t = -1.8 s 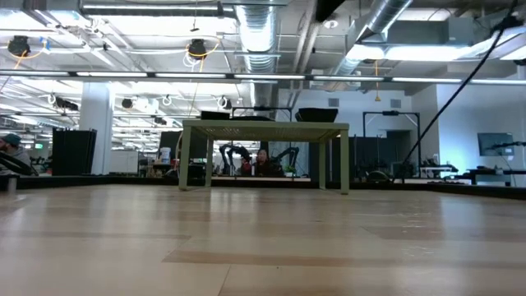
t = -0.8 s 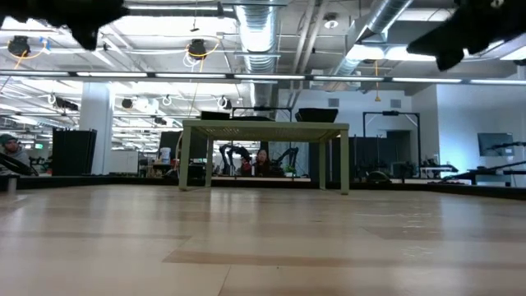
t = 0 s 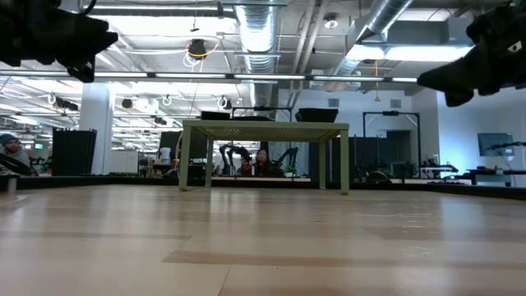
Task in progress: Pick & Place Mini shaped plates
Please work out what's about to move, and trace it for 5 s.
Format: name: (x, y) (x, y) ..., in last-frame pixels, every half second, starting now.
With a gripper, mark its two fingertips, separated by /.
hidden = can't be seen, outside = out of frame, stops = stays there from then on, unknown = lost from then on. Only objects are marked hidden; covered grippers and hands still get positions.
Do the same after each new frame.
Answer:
robot's left gripper: (116, 37)/(107, 28) (116, 38)/(107, 30) (118, 50)/(109, 43) (119, 49)/(110, 42) (120, 37)/(111, 29) (122, 35)/(115, 25) (117, 29)/(109, 18) (114, 27)/(105, 16) (118, 32)/(110, 22) (120, 37)/(112, 28) (122, 49)/(114, 41)

